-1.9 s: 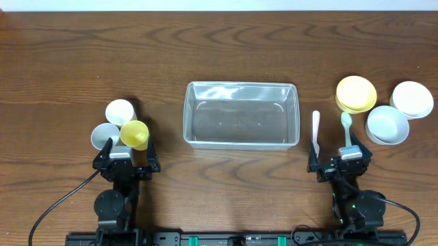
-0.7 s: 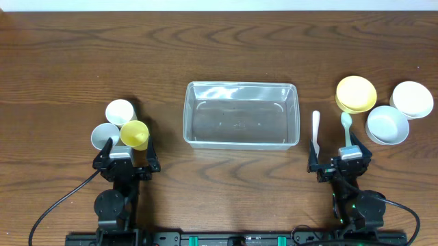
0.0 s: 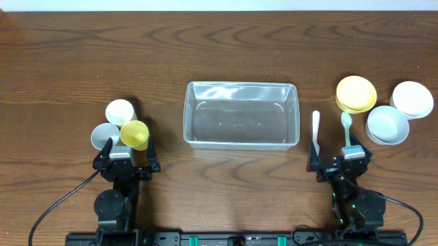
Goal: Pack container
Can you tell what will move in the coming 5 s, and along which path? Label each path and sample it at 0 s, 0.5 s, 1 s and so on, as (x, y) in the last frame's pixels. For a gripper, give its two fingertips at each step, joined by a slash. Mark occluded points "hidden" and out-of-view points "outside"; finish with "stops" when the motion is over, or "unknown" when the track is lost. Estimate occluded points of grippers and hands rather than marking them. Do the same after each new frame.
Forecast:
yellow cup: (136, 135) (136, 135) (136, 135) (136, 135) (138, 134) (148, 125) (158, 117) (183, 98) (199, 100) stops
robot's left gripper: (113, 140)/(149, 137) (119, 150)/(150, 141) (109, 145)/(146, 131) (121, 131)/(155, 119) (136, 138)/(155, 131) (147, 136)/(147, 136) (161, 139)/(161, 139) (196, 94)/(197, 94) (210, 103)/(210, 104) (202, 104)/(217, 108) (156, 70)/(181, 72)
robot's right gripper: (310, 139)/(348, 134) (309, 134)/(345, 131) (312, 109)/(349, 107) (306, 116)/(341, 115) stops

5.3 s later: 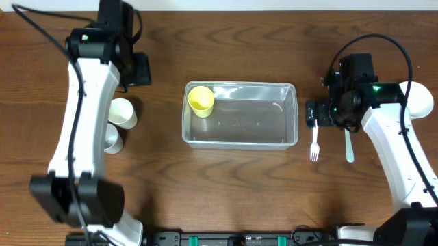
white cup: (121, 113) (121, 113) (123, 113) (137, 106) (178, 107) (196, 129) (203, 127) stops
robot's left gripper: (117, 84)/(141, 80) (123, 113)/(141, 108) (133, 110)/(134, 110) (148, 89)/(148, 89) (207, 111)/(207, 111) (205, 134)/(205, 135) (205, 132)/(211, 133) (204, 133)/(211, 135) (214, 125)/(214, 125) (231, 121)/(231, 121) (223, 128)/(223, 128)

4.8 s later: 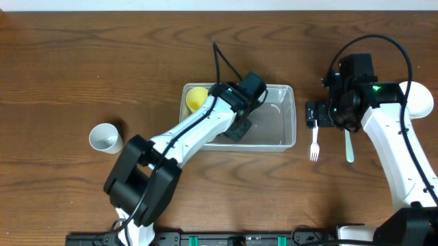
grey cup: (106, 138) (106, 138) (106, 138) (106, 138) (106, 138) (104, 141) (96, 151) hidden (96, 187) (108, 192) (118, 190)
robot's left gripper: (227, 128)/(228, 128) (217, 129)/(218, 130) (219, 127)/(219, 128) (220, 107)/(222, 109) (111, 96)/(127, 93) (109, 121)/(122, 116) (117, 129)/(130, 124) (115, 126)/(126, 121) (107, 132)/(119, 125) (115, 182)/(124, 168) (119, 191)/(126, 176)

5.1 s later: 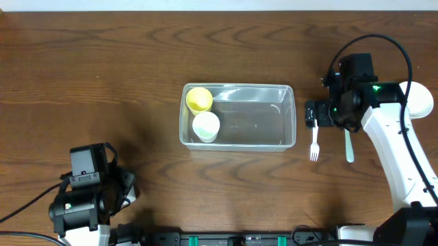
grey cup: (119, 190) (127, 186) (137, 183) (149, 177) (160, 171) (166, 168) hidden hidden (174, 160) stops
robot's left gripper: (119, 191)/(126, 176) (121, 192)/(133, 176) (127, 191)/(141, 176) (128, 182)/(143, 169) (124, 159)/(145, 153) (135, 164)/(162, 171) (146, 165)/(171, 173) (156, 162)/(178, 172) (160, 155)/(182, 164) (159, 158)/(180, 167) (159, 160)/(173, 166)

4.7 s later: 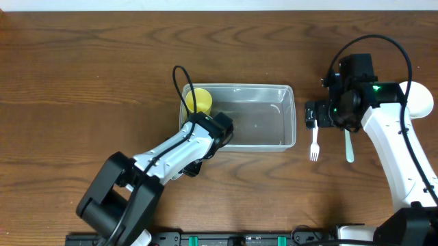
grey cup: (174, 162) (173, 161) (166, 156) hidden hidden hidden hidden hidden (152, 152) (145, 145) hidden
robot's left gripper: (159, 159)/(178, 167) (159, 160)/(169, 165) (157, 158)/(162, 160) (156, 157)/(158, 158) (156, 130)/(157, 130) (157, 128)/(158, 128) (148, 135)/(160, 132) (152, 151)/(163, 147) (160, 154)/(164, 153) (157, 159)/(158, 158) (178, 107)/(179, 107)

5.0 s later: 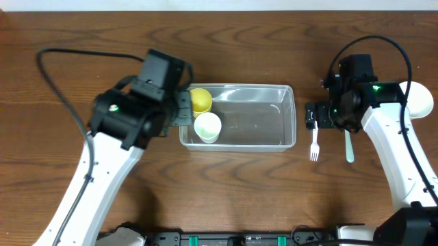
robot's left gripper: (178, 107)/(179, 107) (217, 118)/(217, 118) (219, 124)/(220, 124) (217, 124)/(222, 125) (246, 119)/(246, 119) (238, 125)/(238, 125) (219, 124)/(220, 124) (220, 127)/(220, 128) (218, 131)/(218, 131) stops
robot's right gripper: (306, 121)/(341, 121) (306, 121)/(341, 121) (306, 121)/(341, 121) (306, 121)/(341, 121) (306, 121)/(341, 120) (306, 121)/(341, 121) (306, 121)/(341, 121) (306, 121)/(341, 121) (302, 120)/(335, 120) (294, 121)/(326, 120) (289, 126)/(320, 125)

